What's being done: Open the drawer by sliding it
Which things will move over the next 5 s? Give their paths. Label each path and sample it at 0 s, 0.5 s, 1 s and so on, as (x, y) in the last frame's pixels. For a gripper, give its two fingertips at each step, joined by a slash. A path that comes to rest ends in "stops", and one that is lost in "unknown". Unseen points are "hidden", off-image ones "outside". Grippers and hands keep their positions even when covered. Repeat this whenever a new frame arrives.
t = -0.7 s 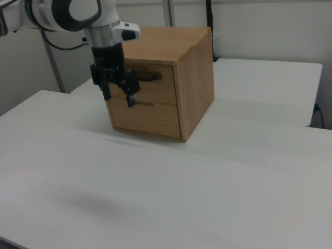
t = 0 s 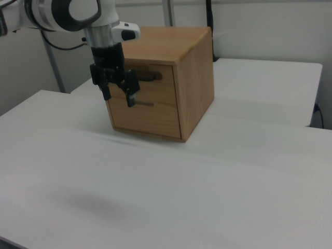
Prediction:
wooden drawer with black handle: (146, 76) (146, 76) (146, 76) (146, 76) (146, 76) (146, 76) (146, 76) (146, 76) (145, 77) (137, 86) (130, 93)
gripper: (131, 105)/(110, 100) (129, 104)/(107, 99) (124, 105)/(102, 99) (121, 97)/(111, 82) (125, 83)/(130, 63) (125, 84)/(130, 69) (129, 84)/(132, 73) (132, 84)/(133, 78) (130, 82)/(131, 79) (119, 92)/(120, 88) (105, 103)/(106, 100)

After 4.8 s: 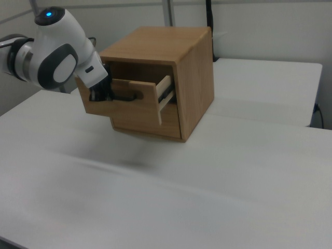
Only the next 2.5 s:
wooden drawer with black handle: (132, 91) (127, 95) (122, 100) (117, 104) stops
gripper: (111, 99)/(112, 95) (99, 109)/(100, 105) (90, 120)/(92, 112) (79, 117)/(69, 99) (94, 110)/(72, 102) (114, 110)/(91, 104)

